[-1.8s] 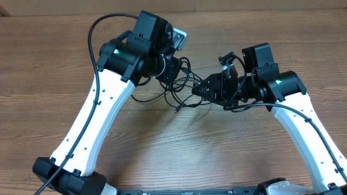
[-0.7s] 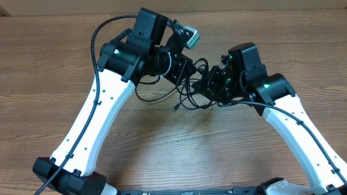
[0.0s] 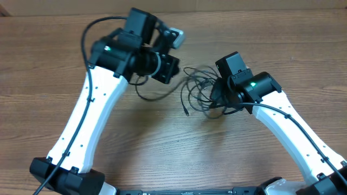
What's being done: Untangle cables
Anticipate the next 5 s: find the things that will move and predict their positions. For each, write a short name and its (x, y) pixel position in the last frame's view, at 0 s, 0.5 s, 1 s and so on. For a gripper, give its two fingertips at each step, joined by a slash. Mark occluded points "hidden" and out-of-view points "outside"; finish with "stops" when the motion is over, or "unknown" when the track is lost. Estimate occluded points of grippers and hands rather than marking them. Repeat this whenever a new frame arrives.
thin black cable: (200, 92) (205, 93) (181, 88) (176, 90) (172, 91) (175, 92) (181, 89) (179, 84) (175, 82) (175, 85) (177, 88)
thick black cable with white tag: (187, 90) (194, 88) (170, 81) (164, 83) (161, 85) (165, 87) (171, 82) (167, 71) (162, 70) (167, 71) (168, 76)
thin black cable: (206, 91) (213, 90) (183, 81) (176, 83) (172, 84) (176, 87) (184, 82) (182, 73) (177, 72) (178, 76) (180, 81)
robot's left gripper: (174, 71)/(175, 71) (147, 67)/(156, 68) (158, 72)/(167, 74) (164, 74)/(165, 74) (161, 73)/(167, 75) (164, 75)/(166, 76) (146, 81)/(147, 81) (154, 80)/(164, 82) (159, 73)/(165, 73) (162, 72)/(162, 72) (164, 71)/(164, 71)
robot's right gripper: (223, 96)/(223, 96) (222, 84)/(222, 84) (188, 76)/(188, 76) (183, 78)/(183, 78) (178, 78)/(178, 78) (175, 80)/(175, 80) (204, 80)/(204, 80) (187, 57)/(187, 57) (178, 62)/(178, 62) (182, 72)/(182, 72) (209, 87)/(209, 87)

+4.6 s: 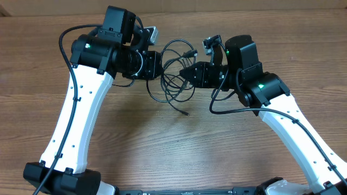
thin black cable: (176, 86) (178, 89) (180, 92) (182, 95) (181, 95) (183, 96) (182, 94) (181, 92) (179, 91) (174, 93) (171, 94)
thick black cable with white tag: (168, 72) (168, 77) (169, 83) (169, 89) (168, 88) (169, 81) (169, 73) (169, 65) (167, 65) (164, 69) (164, 69)
thin black cable: (178, 77) (180, 82) (183, 86) (185, 91) (185, 91) (189, 91) (188, 88) (187, 85) (185, 85) (178, 87) (174, 88)
robot's left gripper: (162, 71)/(162, 71) (165, 71)/(165, 71) (163, 70)/(163, 70) (162, 70)/(164, 70) (165, 68)/(169, 68) (169, 70)/(172, 70) (169, 70)/(172, 71) (175, 72)/(182, 74) (185, 71)/(187, 72) (174, 68)/(174, 68) (171, 61)/(171, 61)
robot's right gripper: (183, 74)/(183, 74) (219, 89)/(219, 89) (199, 80)/(199, 80) (184, 79)/(184, 79) (178, 73)/(178, 73) (180, 64)/(180, 64) (178, 59)/(178, 59) (184, 45)/(184, 45) (178, 43)/(178, 43) (184, 65)/(202, 71) (175, 82)/(187, 79)

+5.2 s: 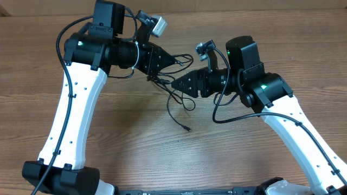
thin black cable: (171, 94) (175, 98) (179, 102) (181, 105) (176, 103) (171, 101) (167, 100) stops
thick black cable with white tag: (165, 68) (167, 65) (169, 62) (171, 59) (173, 57) (175, 55) (173, 61) (164, 77) (161, 84) stops
thin black cable: (175, 88) (178, 89) (181, 91) (182, 92) (178, 90) (173, 88) (167, 88) (156, 90) (152, 91) stops
robot's left gripper: (174, 61)/(174, 61) (180, 59)/(180, 59) (182, 52)/(182, 52) (135, 40)/(135, 40) (117, 47)/(117, 47) (152, 41)/(152, 41) (154, 40)/(154, 40) (96, 47)/(106, 47) (105, 56)/(135, 54) (144, 67)/(170, 72) (159, 89)/(177, 95)
robot's right gripper: (174, 84)/(182, 81) (171, 82)/(176, 78) (171, 85)/(171, 85) (206, 106)/(206, 106) (220, 81)/(221, 81) (175, 100)/(181, 96) (179, 95)/(186, 91) (191, 93)/(198, 91) (209, 90)/(218, 90) (227, 89)/(238, 91) (231, 88)/(244, 92)

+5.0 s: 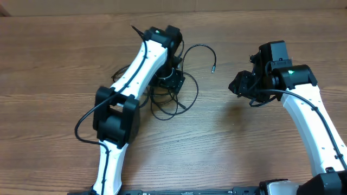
thin black cable: (165, 99) (165, 99) (174, 89) (186, 79) (197, 82) (193, 88) (190, 88) (184, 81) (176, 74) (177, 74) (183, 79)
thick black cable with white tag: (163, 85) (163, 85) (172, 78) (182, 73) (184, 87) (177, 96) (177, 96) (182, 94) (185, 92) (181, 90) (172, 88)
thin black cable: (153, 92) (153, 92) (164, 85) (178, 78) (186, 86) (179, 93) (181, 92) (186, 89) (189, 88) (185, 89) (176, 90)
robot's left gripper: (159, 89)/(177, 95) (165, 96)/(177, 100) (167, 108)/(167, 108) (185, 65)/(185, 65) (194, 63)/(194, 63) (200, 64)/(200, 64) (194, 63)/(194, 64) (165, 58)/(166, 58) (148, 55)/(148, 55) (152, 58)/(152, 58) (183, 66)/(183, 66)
robot's right gripper: (231, 88)/(244, 92) (231, 88)/(244, 92) (231, 88)/(244, 93) (222, 87)/(235, 90) (203, 76)/(209, 74) (186, 80)/(191, 77) (199, 80)/(199, 80) (222, 87)/(222, 87) (246, 87)/(246, 87) (225, 82)/(239, 86) (205, 78)/(214, 79)

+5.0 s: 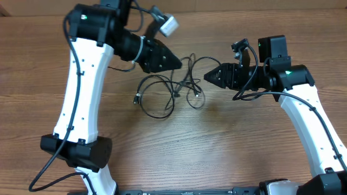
thin black cable: (183, 79) (191, 80) (195, 83) (194, 88) (175, 82) (172, 74) (173, 72) (169, 65) (159, 48) (141, 36) (96, 50)
thick black cable with white tag: (172, 88) (178, 94) (184, 96) (189, 95) (186, 95) (183, 95) (183, 95) (182, 93) (176, 89) (171, 86) (171, 86)
thin black cable: (176, 90) (182, 93) (186, 93) (189, 91) (187, 91) (188, 91) (188, 91) (187, 90) (185, 91) (180, 94) (178, 95)
robot's left gripper: (183, 66)/(183, 66) (196, 67)/(196, 67) (177, 59)/(177, 59) (130, 53)/(147, 57) (148, 58)/(161, 63) (174, 62)/(187, 72) (189, 54)/(195, 59) (189, 50)/(189, 50) outside outside outside
robot's right gripper: (205, 78)/(214, 79) (191, 84)/(199, 83) (215, 91)/(215, 91) (222, 87)/(222, 87) (184, 73)/(184, 73) (186, 41)/(186, 41) (190, 30)/(190, 30) (189, 33)/(191, 38) (206, 61)/(217, 70) (200, 72)/(212, 75) (203, 76)/(215, 78)

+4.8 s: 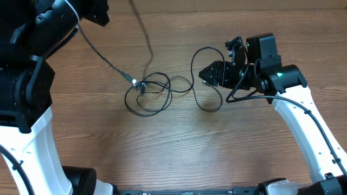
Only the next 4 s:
thin black cable: (122, 38) (56, 67) (16, 97) (32, 96) (39, 97) stops
robot's left gripper: outside (21, 8)/(21, 8) outside outside (25, 44)/(53, 24) (90, 44)/(119, 37) (127, 81)/(152, 85) (124, 88)/(151, 91) (139, 94)/(152, 95)
robot's right gripper: (202, 75)/(214, 77) (204, 78)/(217, 80) (207, 79)/(218, 81) (207, 79)/(218, 81) (202, 82)/(224, 86) (208, 88)/(232, 92) (212, 89)/(237, 94) stops

